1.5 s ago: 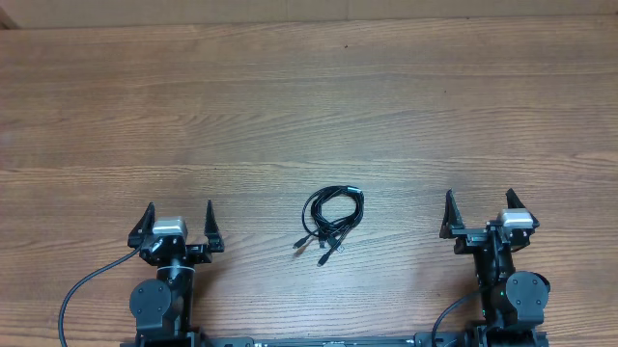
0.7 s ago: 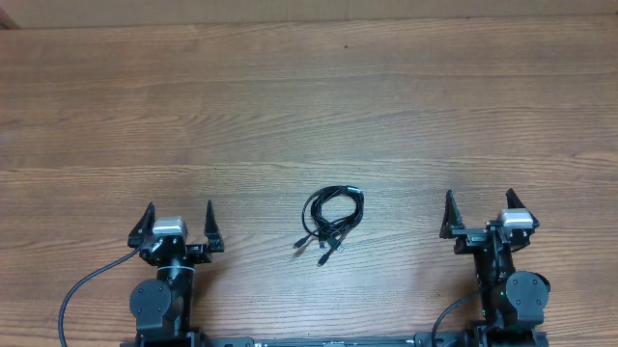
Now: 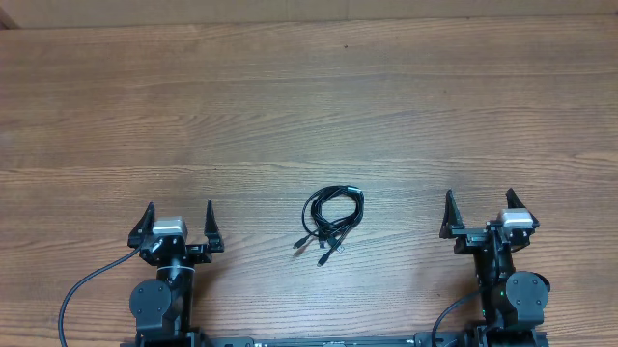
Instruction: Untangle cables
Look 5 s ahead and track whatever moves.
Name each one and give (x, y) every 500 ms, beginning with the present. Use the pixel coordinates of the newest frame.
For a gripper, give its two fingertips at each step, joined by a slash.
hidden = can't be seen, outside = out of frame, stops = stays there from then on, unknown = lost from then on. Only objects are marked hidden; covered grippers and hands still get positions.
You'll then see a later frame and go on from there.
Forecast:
robot's left gripper: (155, 206)/(208, 204) (155, 206)/(208, 204) (155, 206)/(208, 204) (155, 206)/(208, 204) (155, 206)/(208, 204) (158, 204)/(211, 203) (152, 200)/(213, 208) (205, 161)/(252, 180) (240, 172)/(269, 169) (267, 198)/(304, 189) (282, 190)/(323, 194)

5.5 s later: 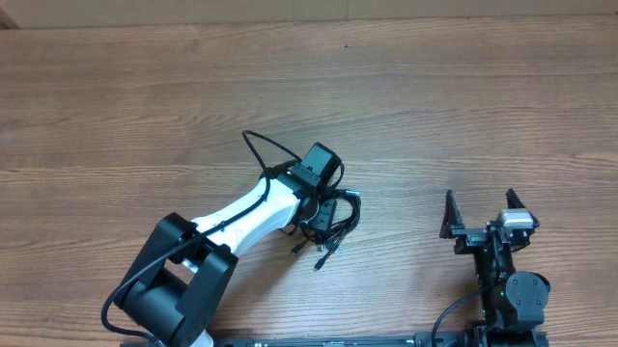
black cable bundle: (330, 220) (318, 219) (291, 183) (291, 183) (291, 183) (294, 178) (302, 164) (311, 150) (320, 163) (325, 168) (328, 171)
robot's left gripper: (302, 213)/(325, 218) (296, 203)/(297, 203) (266, 175)/(299, 173) (256, 163)/(295, 161) (258, 155)/(284, 163) (267, 170)/(281, 175) (272, 172)/(273, 172) (292, 141)/(294, 142) (301, 158)/(302, 158) (305, 161)/(306, 161) (312, 165)/(313, 165)

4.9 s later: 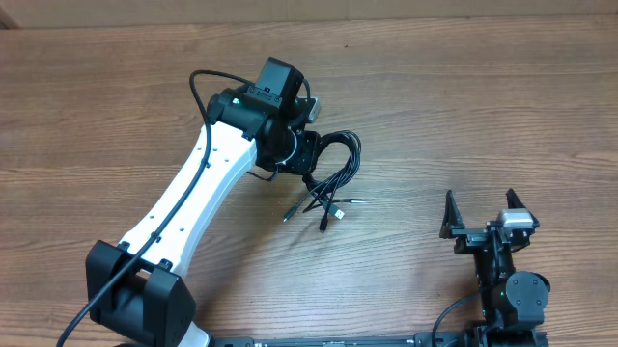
black cable bundle: (328, 173) (326, 167) (324, 162) (325, 163) (328, 165) (341, 174) (354, 183) (355, 183) (349, 189) (343, 190) (348, 187)
robot's left gripper: (311, 165)/(313, 166) (312, 164)/(313, 164) (302, 163)/(303, 163) (301, 163)/(302, 163) (301, 163)/(302, 163) (312, 168)/(313, 168) (330, 181)/(332, 181) (330, 181)/(331, 181) (320, 181)/(321, 181) (305, 174)/(306, 174) (329, 169)/(331, 170)
robot's right gripper: (452, 192)/(506, 191) (452, 192)/(506, 191) (452, 192)/(506, 191) (428, 201)/(463, 193) (405, 227)/(413, 218) (396, 213)/(403, 216) (358, 211)/(367, 211) (343, 203)/(353, 203) (338, 208)/(341, 209) (338, 206)/(338, 206) (340, 202)/(340, 202)

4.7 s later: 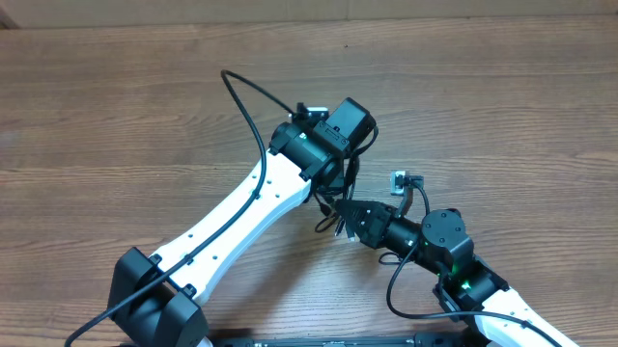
black cable bundle: (341, 190) (352, 185) (361, 184) (366, 189) (364, 188) (352, 180) (347, 191) (350, 204) (358, 213) (357, 215) (361, 210)
robot's left gripper: (307, 170)/(309, 170) (332, 173)/(333, 173) (341, 178)/(342, 178) (354, 191)/(354, 191) (364, 203)/(365, 203) (329, 169)/(329, 169) (325, 180)/(325, 181) (334, 197)/(334, 197) (343, 210)/(343, 210) (347, 212)/(347, 212) (354, 209)/(354, 209)
robot's right gripper: (338, 204)/(338, 204) (342, 200)/(342, 201) (357, 189)/(357, 189) (370, 184)/(370, 184) (369, 181)/(372, 184) (368, 169)/(378, 180) (371, 184)/(398, 180) (376, 184)/(415, 175) (379, 174)/(417, 163) (373, 168)/(389, 160) (380, 163)/(380, 163)

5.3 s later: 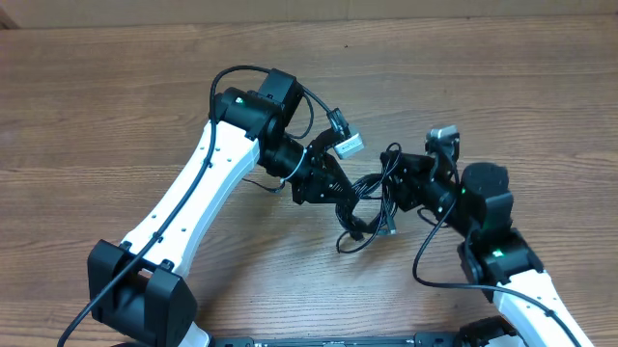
black cable bundle: (367, 202) (381, 185) (395, 166) (414, 154) (437, 144) (415, 151) (417, 149) (407, 154) (384, 167) (361, 169) (349, 169)
robot's left gripper: (356, 202)/(356, 202) (361, 197)/(361, 197) (368, 200)/(368, 200) (327, 196)/(327, 196) (308, 157)/(354, 159) (322, 178)/(365, 156) (358, 195)/(378, 151) (381, 180)/(383, 175) (347, 181)/(349, 179) (323, 172)/(324, 170) (313, 176)/(314, 175)
robot's right gripper: (388, 153)/(388, 153) (393, 121)/(393, 121) (417, 98)/(417, 98) (557, 83)/(557, 83) (491, 116)/(491, 116) (458, 128)/(458, 128) (452, 128)/(452, 128) (443, 133)/(444, 133) (447, 179)/(447, 179) (425, 186)/(437, 194) (377, 186)/(403, 206)

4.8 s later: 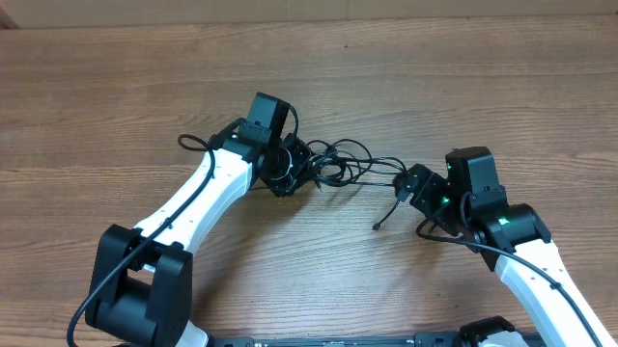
black cable bundle: (349, 168) (349, 171) (348, 175) (345, 187) (342, 202) (340, 206) (336, 200) (330, 185) (325, 171) (320, 184) (316, 198)
robot's left gripper: (312, 173)/(313, 172) (319, 178)/(319, 177) (319, 187)/(320, 185) (312, 188)/(316, 181) (301, 181)/(302, 180) (288, 200)/(310, 177) (292, 231)/(317, 210) (309, 225)/(310, 224) (275, 149)/(275, 148) (277, 169)/(278, 168) (246, 201)/(285, 183)
robot's right gripper: (395, 180)/(428, 204) (365, 195)/(385, 219) (372, 181)/(382, 203) (383, 208)/(383, 209) (387, 218)/(387, 218) (388, 225)/(388, 225) (385, 223)/(386, 223) (384, 224)/(385, 224) (396, 230)/(396, 230) (377, 219)/(415, 226) (367, 213)/(410, 223)

